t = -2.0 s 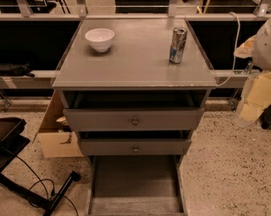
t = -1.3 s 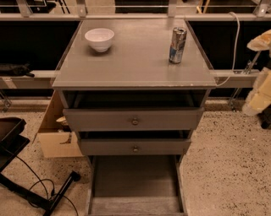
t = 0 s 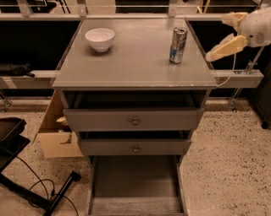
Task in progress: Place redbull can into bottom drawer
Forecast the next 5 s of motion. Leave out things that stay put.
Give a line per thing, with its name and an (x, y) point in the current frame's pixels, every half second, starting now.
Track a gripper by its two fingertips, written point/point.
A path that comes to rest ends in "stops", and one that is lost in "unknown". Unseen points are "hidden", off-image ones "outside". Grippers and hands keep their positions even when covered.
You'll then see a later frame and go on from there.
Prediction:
Red Bull can: (178, 46) (178, 46) (178, 46) (178, 46) (178, 46) (178, 45) (177, 43) (178, 43) (190, 30) (205, 16) (217, 7)
robot gripper with yellow fingers: (207, 58)/(222, 19) (199, 54)/(217, 20) (195, 52)/(213, 21) (184, 49)/(203, 20) (172, 46)/(192, 21) (168, 43)/(181, 27) (167, 40)/(175, 30) (169, 38)/(176, 29) (180, 24)/(188, 15) (194, 8)/(203, 1) (205, 0)/(216, 0)

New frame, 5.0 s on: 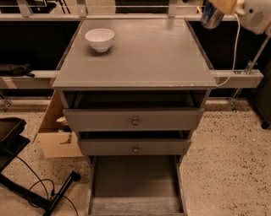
Red Bull can: (217, 7) (209, 79) (200, 122) (193, 132) (185, 138) (177, 151) (171, 163) (168, 168) (162, 172) (155, 179) (150, 182)
robot gripper with yellow fingers: (205, 0)/(216, 0) (198, 73)/(209, 64) (190, 119)/(201, 105) (183, 129)/(193, 117) (176, 135)/(186, 123) (169, 150)/(177, 138) (163, 163)/(170, 152) (161, 168)/(168, 157) (155, 172)/(162, 162) (148, 179)/(154, 169) (144, 182)/(149, 173)

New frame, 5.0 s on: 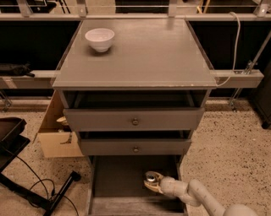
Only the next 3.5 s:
robot gripper with yellow fingers: (144, 182)/(149, 173) (143, 184)/(149, 173) (142, 185)/(149, 173) (143, 192)/(149, 168) (145, 197)/(153, 165) (148, 200)/(153, 163) (160, 209)/(156, 167) (171, 214)/(163, 170)

